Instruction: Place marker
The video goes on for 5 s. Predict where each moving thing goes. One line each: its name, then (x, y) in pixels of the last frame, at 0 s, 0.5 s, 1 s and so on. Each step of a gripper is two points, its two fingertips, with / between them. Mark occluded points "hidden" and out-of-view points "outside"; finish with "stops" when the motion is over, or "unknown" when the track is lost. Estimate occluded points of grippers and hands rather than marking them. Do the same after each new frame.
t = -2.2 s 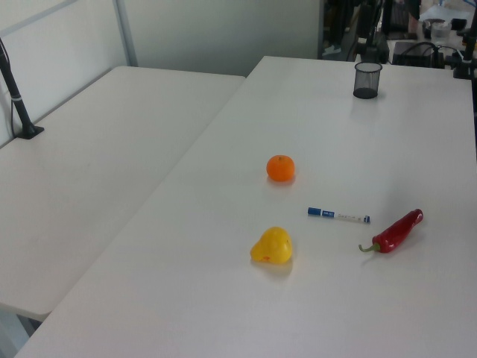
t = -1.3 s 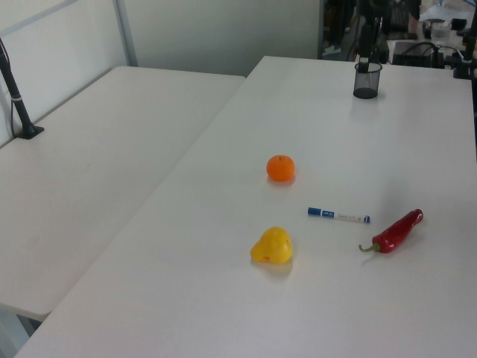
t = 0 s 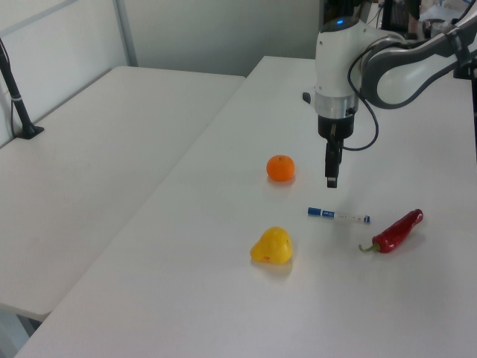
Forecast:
blue and white marker: (338, 216) (338, 216) (338, 216) (338, 215) (338, 214) (336, 193) (345, 137) (364, 84) (377, 52) (366, 31) (363, 22)
gripper: (336, 165)/(333, 186) (334, 180)/(331, 202) (327, 191)/(323, 211) (327, 205)/(325, 219) (328, 214)/(328, 218) (325, 200)/(324, 204) (332, 136)/(331, 140) (359, 75)/(357, 78) (365, 51)/(363, 53) (357, 26)/(354, 27) (357, 16)/(354, 17)

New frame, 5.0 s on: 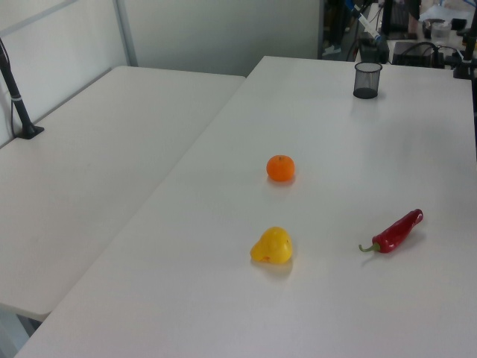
blue and white marker: (363, 21) (359, 29) (362, 42) (368, 51) (365, 57) (366, 69) stops
gripper: (357, 15)/(354, 16) (355, 22)/(351, 24) (358, 34)/(354, 35) (366, 44)/(362, 46) (364, 49)/(359, 51) (370, 45)/(353, 53) (374, 36)/(354, 46) (386, 22)/(367, 29) (387, 21)/(369, 26) (376, 37)/(361, 45) (367, 53)/(359, 65)

